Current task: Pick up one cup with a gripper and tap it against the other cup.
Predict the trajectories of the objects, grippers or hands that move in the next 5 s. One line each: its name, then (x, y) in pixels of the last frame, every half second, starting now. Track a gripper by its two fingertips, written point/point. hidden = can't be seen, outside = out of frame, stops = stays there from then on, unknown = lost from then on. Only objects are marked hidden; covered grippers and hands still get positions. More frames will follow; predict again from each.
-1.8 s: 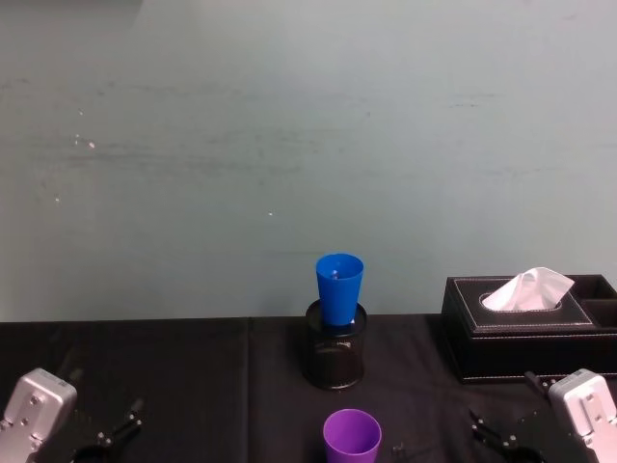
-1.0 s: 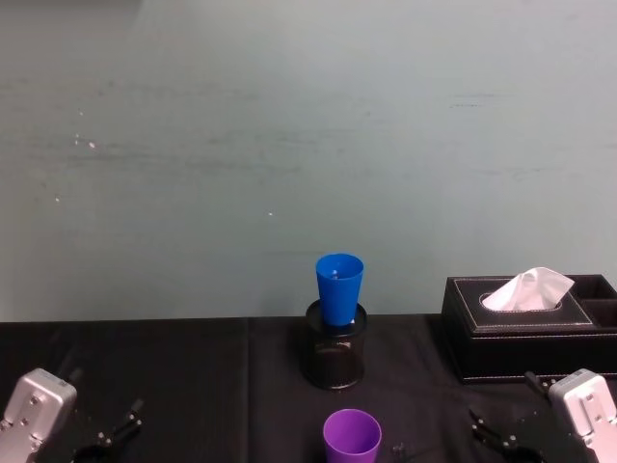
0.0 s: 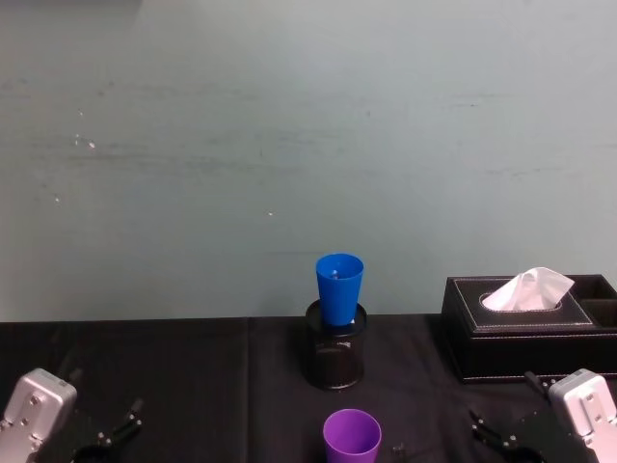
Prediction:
right gripper: (470, 412)/(528, 375) (471, 413)/(529, 375) (452, 430)/(499, 392) (434, 446)/(469, 409) (415, 461)/(440, 425) (392, 461)/(416, 432) (368, 461)/(392, 435) (342, 461)/(370, 423) (327, 460)/(359, 413) (325, 455)/(358, 409) (326, 454)/(356, 412)

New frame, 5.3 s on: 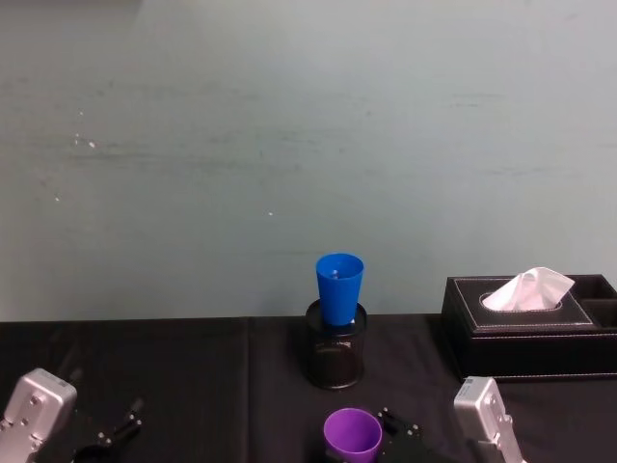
purple plastic cup: (351, 449) (351, 449) (351, 449) (347, 418) (342, 387) (339, 378) stops
right gripper: (327, 453)/(355, 414) (329, 450)/(351, 418) (329, 450)/(351, 418) (324, 420)/(347, 386) (320, 389)/(343, 354) (315, 382)/(339, 345) (316, 377)/(339, 341) stops

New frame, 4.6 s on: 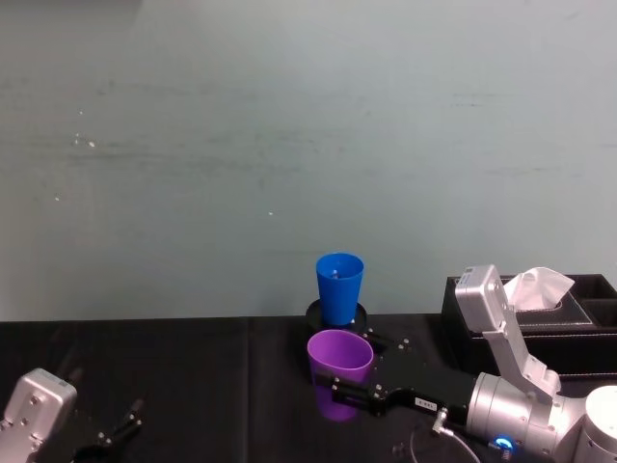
purple plastic cup: (339, 374) (339, 374) (339, 374) (339, 374) (339, 374) (339, 374) (339, 374) (340, 370) (342, 359) (345, 338) (346, 323)
right gripper: (317, 377)/(339, 341) (317, 377)/(339, 341) (317, 377)/(339, 341) (317, 377)/(339, 341) (317, 377)/(339, 341) (317, 377)/(339, 341) (317, 377)/(339, 341) (318, 372)/(341, 338) (320, 359)/(345, 328) (322, 335)/(350, 308) (323, 320)/(351, 294)

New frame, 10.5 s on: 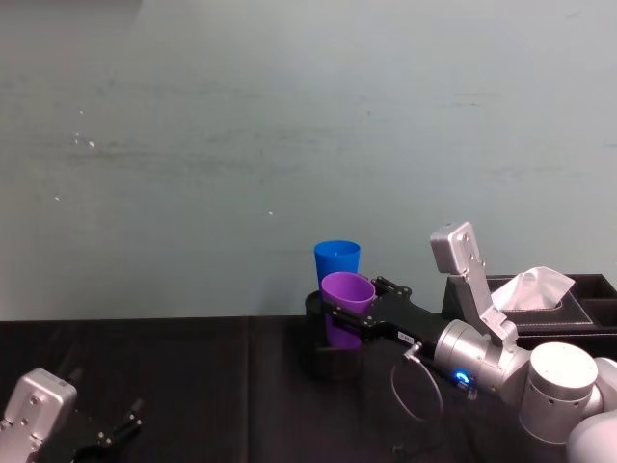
purple plastic cup: (346, 309) (346, 309) (346, 309) (346, 309) (346, 309) (347, 311) (350, 330) (357, 371) (363, 412) (366, 441) (365, 446)
blue plastic cup: (337, 275) (337, 275) (337, 275) (337, 275) (337, 275) (338, 282) (339, 289) stops
right gripper: (323, 306)/(352, 282) (323, 306)/(352, 282) (323, 306)/(352, 282) (323, 306)/(352, 282) (323, 306)/(352, 282) (324, 309)/(353, 284) (328, 329)/(356, 302) (335, 373)/(360, 342) (341, 417)/(365, 383) (344, 447)/(367, 412) (342, 450)/(365, 416)

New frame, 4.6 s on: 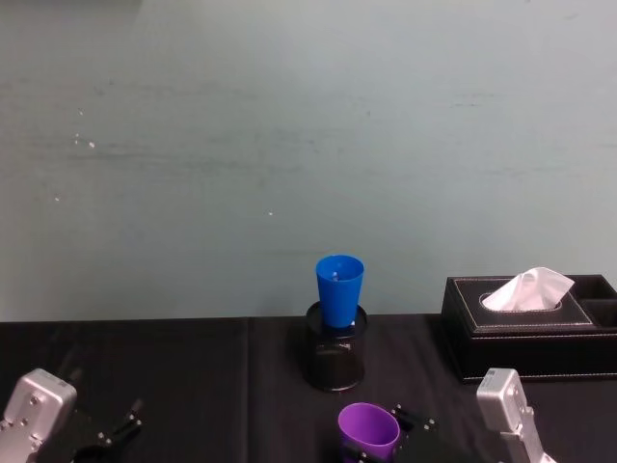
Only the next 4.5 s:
right gripper: (344, 449)/(367, 414) (341, 450)/(364, 417) (340, 454)/(371, 410) (345, 436)/(382, 389) (386, 389)/(435, 359) (412, 373)/(470, 354) stops

